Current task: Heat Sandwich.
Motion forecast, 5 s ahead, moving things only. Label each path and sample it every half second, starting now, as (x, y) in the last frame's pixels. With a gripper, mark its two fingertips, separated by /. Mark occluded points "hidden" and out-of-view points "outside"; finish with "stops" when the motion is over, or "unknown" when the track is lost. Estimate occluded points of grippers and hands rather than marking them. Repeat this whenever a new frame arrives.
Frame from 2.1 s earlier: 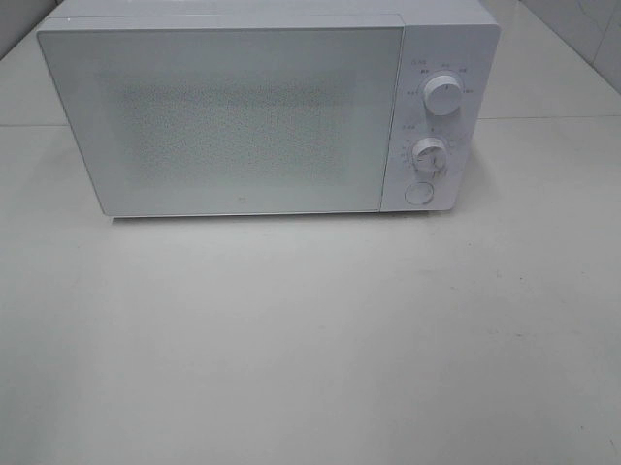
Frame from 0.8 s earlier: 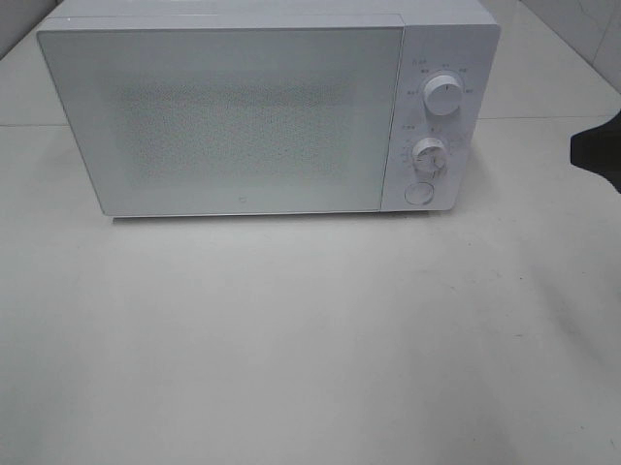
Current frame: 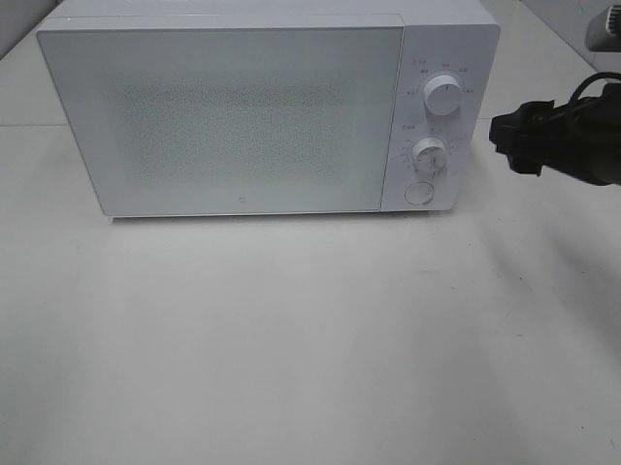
black robot gripper: (491, 140)/(493, 121) (430, 201)/(441, 171) (393, 237)/(408, 210) (398, 226)/(414, 209) (419, 197)/(440, 220) (430, 190)/(443, 236) (430, 203)/(428, 243) (429, 226)/(430, 234) (431, 231)/(432, 238) (424, 206)/(425, 213) (415, 196)/(416, 203)

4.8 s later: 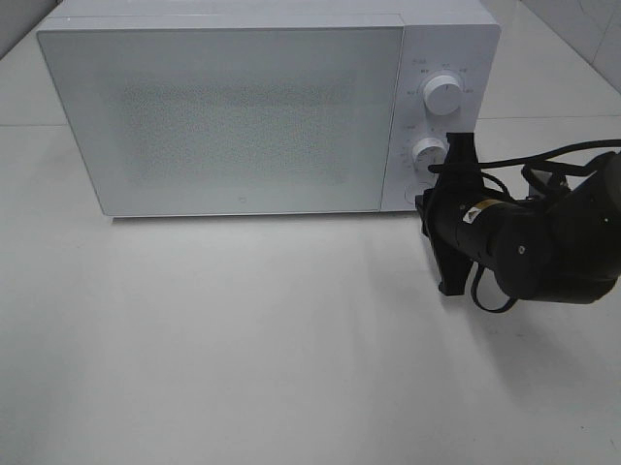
white microwave door: (233, 119) (233, 119) (231, 121) (203, 157) (175, 192) (144, 218) stops
black robot gripper: (416, 198)/(417, 204) (414, 194)/(415, 201) (411, 191)/(412, 198) (411, 190)/(412, 197) (411, 190)/(412, 197) (410, 190)/(411, 197) (408, 190)/(409, 197) (414, 193)/(415, 199) (425, 208)/(427, 215) (432, 225)/(438, 233) (440, 241)/(453, 247)

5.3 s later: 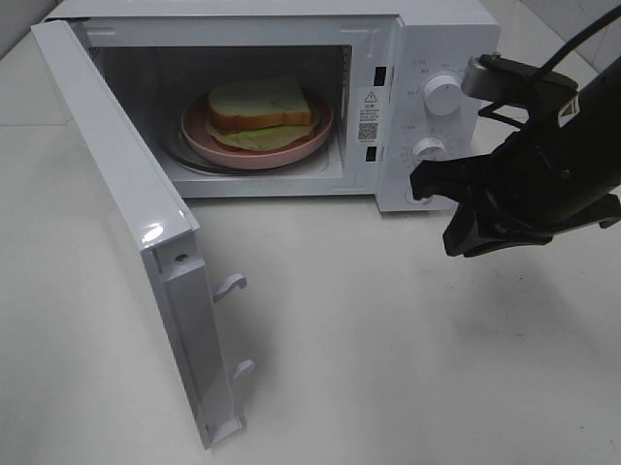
black robot gripper: (447, 252)/(465, 255) (450, 246)/(464, 257) (455, 267)/(470, 279) (472, 289)/(487, 297) (459, 262)/(473, 269) (410, 227)/(422, 233) (354, 204)/(365, 209) (311, 194)/(321, 199) (278, 189)/(288, 193) (267, 180)/(273, 192) (267, 167)/(269, 190)

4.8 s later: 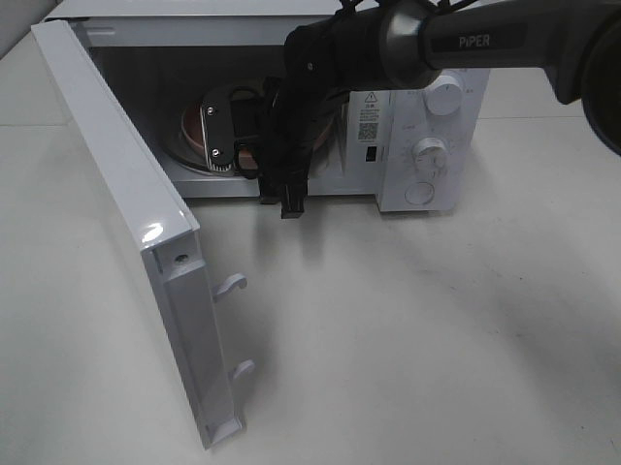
pink plate with sandwich: (257, 125) (259, 121) (259, 118) (246, 120) (241, 126) (261, 149) (280, 172) (329, 192) (378, 211) (427, 231) (500, 231)
black robot gripper: (266, 169)/(268, 194) (269, 163)/(270, 183) (272, 159)/(272, 174) (273, 158)/(272, 173) (280, 162)/(279, 176) (311, 183)/(310, 197) (342, 203)/(342, 217) (399, 229)/(398, 243) (457, 254)/(455, 269) (514, 280)/(511, 295) outside

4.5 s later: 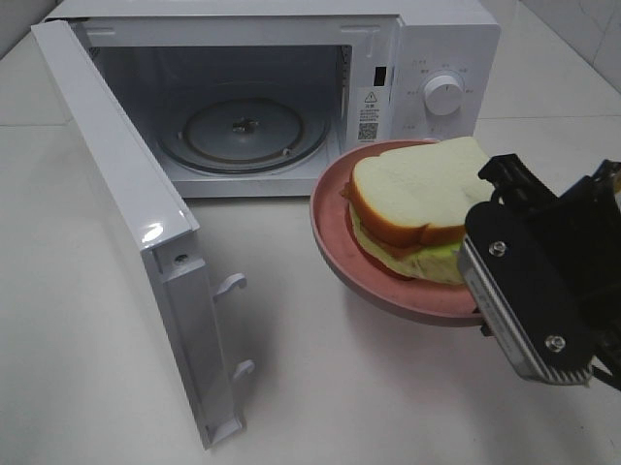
pink plate with sandwich: (427, 231) (500, 231) (573, 231) (608, 231) (615, 243) (617, 241) (618, 240) (619, 240) (619, 245) (619, 257) (619, 268)
black robot gripper: (514, 280)/(511, 295) outside outside outside (619, 294)/(619, 309) (617, 277)/(617, 293) (616, 264)/(616, 280) (617, 252)/(616, 268) (616, 250)/(614, 267) (611, 262)/(609, 281) (607, 274)/(604, 294)

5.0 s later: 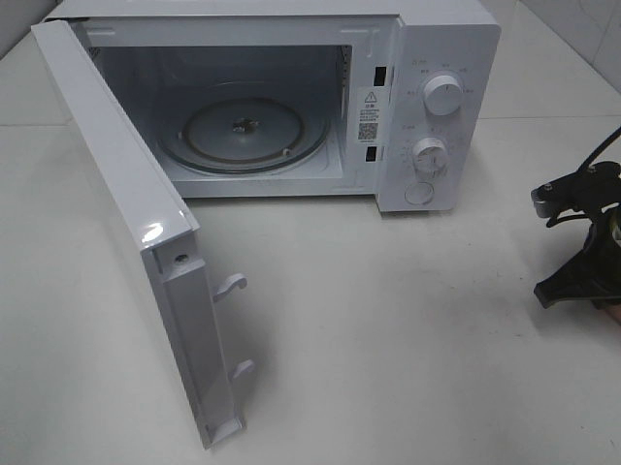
black robot gripper: (607, 274)/(604, 294) (603, 264)/(597, 289) (598, 254)/(591, 283) (598, 243)/(592, 275) (616, 231)/(614, 260) outside outside outside outside outside outside

